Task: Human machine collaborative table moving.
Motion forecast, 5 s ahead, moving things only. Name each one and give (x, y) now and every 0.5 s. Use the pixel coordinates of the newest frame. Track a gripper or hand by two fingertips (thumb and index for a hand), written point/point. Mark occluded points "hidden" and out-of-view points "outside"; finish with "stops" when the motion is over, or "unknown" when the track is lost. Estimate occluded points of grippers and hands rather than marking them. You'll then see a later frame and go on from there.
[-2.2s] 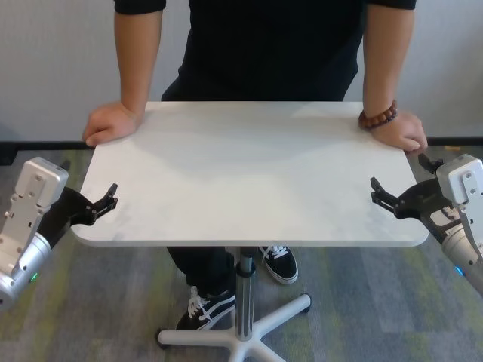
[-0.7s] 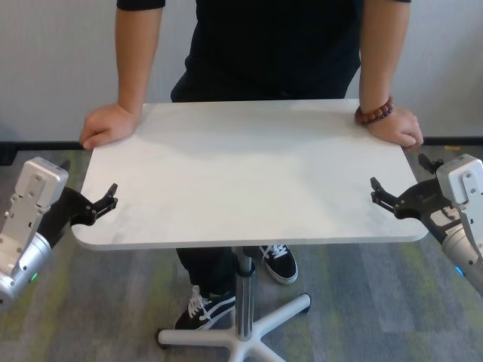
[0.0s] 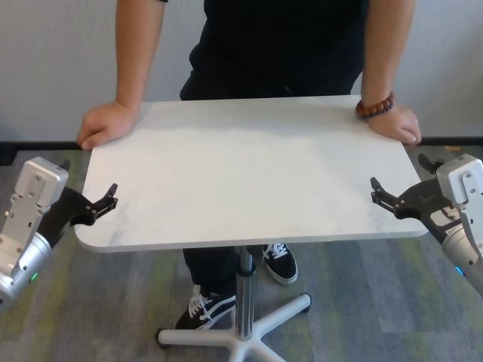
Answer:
left gripper: (68, 162)/(115, 185) (63, 172)/(112, 198) (58, 181)/(109, 211) (47, 214)/(95, 251) (74, 248)/(113, 289) (94, 247)/(126, 289) (106, 240)/(133, 282) (114, 242)/(137, 284) (127, 244)/(146, 285) (140, 242)/(156, 282) (147, 237)/(163, 275)
right gripper: (421, 155)/(373, 179) (422, 163)/(374, 191) (424, 171)/(375, 203) (438, 206)/(388, 240) (434, 239)/(390, 277) (420, 241)/(379, 280) (406, 238)/(368, 278) (396, 237)/(362, 278) (395, 232)/(362, 273) (394, 232)/(362, 272) (388, 235)/(358, 275)
hand on the left: (85, 146)/(80, 144) (99, 137)/(90, 135) (114, 128)/(99, 127) (135, 120)/(88, 116) (162, 106)/(114, 120) (165, 100)/(122, 121) (162, 97)/(125, 118) (160, 98)/(126, 117) (157, 103)/(125, 118) stops
hand on the right: (413, 141)/(416, 144) (402, 138)/(409, 142) (391, 136)/(402, 139) (378, 129)/(403, 138) (368, 120)/(401, 139) (366, 118)/(398, 142) (368, 120)/(394, 144) (369, 120)/(390, 141) (358, 114)/(388, 138) (351, 111)/(387, 138) (349, 111)/(386, 137)

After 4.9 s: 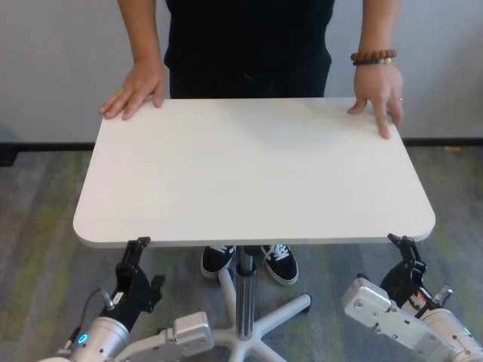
left gripper: (149, 239)/(164, 277) (141, 231)/(158, 268) (137, 226)/(155, 263) (134, 222)/(152, 257) (131, 218)/(150, 252) (133, 214)/(153, 248) (135, 211)/(155, 245) stops
right gripper: (389, 235)/(358, 275) (383, 236)/(354, 276) (381, 235)/(353, 275) (379, 234)/(352, 274) (378, 234)/(350, 274) (377, 234)/(349, 274) (379, 234)/(350, 274) (379, 234)/(350, 273) (378, 234)/(349, 272) (377, 232)/(348, 270) (381, 226)/(353, 263)

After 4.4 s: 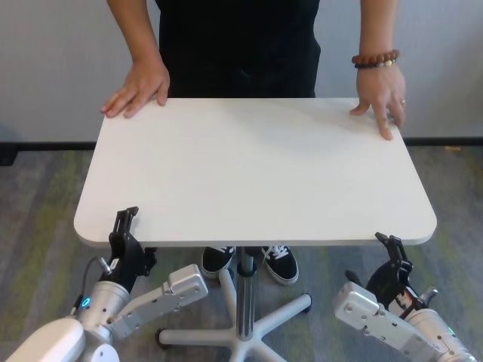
right gripper: (377, 234)/(347, 271) (381, 227)/(352, 265) (385, 220)/(356, 258) (387, 215)/(359, 252) (385, 212)/(357, 248) (386, 208)/(358, 244) (387, 205)/(359, 241) stops

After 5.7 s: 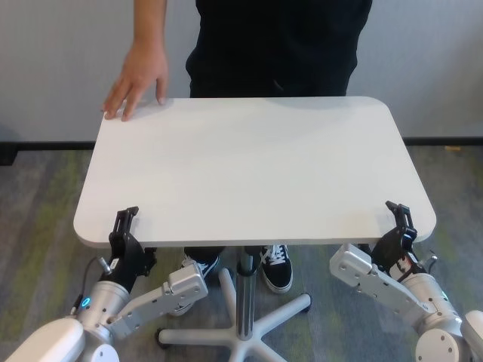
white rolling table: (253, 192) (253, 192) (253, 192) (253, 192) (253, 192) (253, 192) (255, 191) (260, 183) (263, 175) (264, 170) (266, 166)
left gripper: (137, 209)/(156, 244) (139, 212)/(152, 237) (140, 214)/(148, 230) (141, 216)/(146, 226) (142, 216)/(146, 226) (142, 216)/(146, 226) (144, 214)/(148, 224) (150, 202)/(154, 212) (154, 191)/(158, 201) (153, 187)/(157, 197) (156, 180)/(160, 190)
right gripper: (387, 202)/(358, 238) (384, 206)/(364, 232) (381, 209)/(370, 225) (379, 211)/(374, 221) (379, 211)/(374, 221) (379, 211)/(374, 221) (382, 209)/(377, 218) (383, 200)/(378, 209) (385, 191)/(379, 201) (386, 187)/(380, 197) (385, 182)/(379, 192)
hand on the left: (162, 103)/(125, 120) (145, 105)/(117, 119) (128, 107)/(109, 118) (119, 109)/(105, 116) (121, 111)/(109, 114) (122, 113)/(112, 112) (125, 113)/(111, 110) (129, 103)/(112, 100) (131, 92)/(112, 91) (134, 84)/(111, 87) (138, 78)/(115, 82)
hand on the right: outside outside outside (386, 117)/(400, 127) (386, 124)/(401, 131) (386, 132)/(402, 134) (390, 129)/(405, 132) (398, 122)/(412, 123) (407, 114)/(418, 114) (416, 108)/(422, 108) (418, 105)/(425, 105)

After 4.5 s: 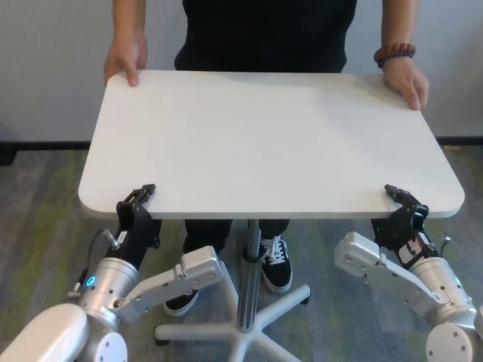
white rolling table: (264, 170) (266, 166) (269, 161) (273, 155) (276, 150) (277, 149) (276, 148) (276, 148) (274, 151) (271, 153) (268, 153)
left gripper: (153, 187)/(157, 197) (156, 180)/(160, 190) (161, 173)/(164, 183) (166, 166)/(170, 176) (172, 160)/(175, 170) (174, 158)/(177, 167) (175, 156)/(178, 166) (176, 155)/(179, 164) (176, 159)/(179, 168) stops
right gripper: (386, 187)/(380, 197) (385, 182)/(379, 192) (383, 176)/(378, 186) (382, 169)/(377, 178) (381, 161)/(375, 171) (379, 158)/(374, 168) (378, 156)/(374, 166) (377, 155)/(373, 164) (374, 158)/(369, 168) (371, 162)/(366, 172) (370, 165)/(366, 174)
hand on the left: (134, 84)/(111, 87) (138, 78)/(115, 82) (142, 74)/(119, 78) (146, 70)/(123, 74) (150, 66)/(127, 70) (152, 66)/(129, 70) (153, 67)/(130, 71) (154, 69)/(131, 72) (153, 71)/(131, 74) stops
hand on the right: (416, 108)/(422, 108) (418, 105)/(425, 105) (419, 100)/(426, 100) (420, 94)/(427, 94) (421, 89)/(427, 89) (419, 88)/(425, 87) (417, 88)/(423, 87) (415, 88)/(420, 87) (411, 91)/(417, 90) (407, 94)/(412, 93) (404, 97)/(410, 96)

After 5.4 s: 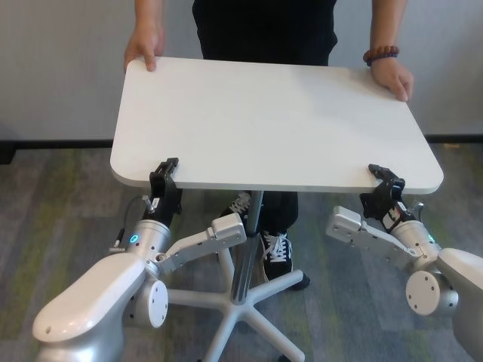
white rolling table: (267, 154) (268, 154) (269, 154) (268, 154) (268, 153) (265, 153) (261, 152) (257, 151) (254, 152) (252, 153) (251, 154)
left gripper: (177, 160)/(180, 169) (177, 160)/(180, 169) (177, 160)/(180, 169) (177, 160)/(180, 169) (177, 159)/(180, 168) (176, 157)/(182, 170) (175, 152)/(184, 174) (173, 148)/(186, 178) (168, 152)/(185, 188) (161, 162)/(182, 201) (154, 172)/(180, 215)
right gripper: (370, 167)/(365, 176) (370, 166)/(365, 175) (371, 166)/(366, 175) (371, 166)/(366, 175) (371, 167)/(367, 176) (372, 165)/(364, 179) (374, 163)/(360, 184) (375, 161)/(356, 189) (373, 164)/(348, 196) (368, 171)/(338, 204) (364, 177)/(328, 212)
hand on the left: (151, 69)/(128, 75) (143, 82)/(122, 87) (127, 104)/(117, 106) (127, 103)/(117, 105) (127, 103)/(118, 104) (125, 102)/(116, 103) (122, 101)/(114, 102) (119, 101)/(111, 101) (116, 102)/(109, 102) (114, 106)/(106, 106) (111, 109)/(104, 109)
hand on the right: (403, 100)/(409, 99) (404, 100)/(409, 99) (405, 100)/(411, 99) (406, 101)/(411, 99) (406, 101)/(411, 99) (404, 101)/(410, 99) (401, 101)/(406, 100) (398, 102)/(403, 101) (394, 102)/(400, 101) (391, 101)/(397, 102) (388, 101)/(394, 102)

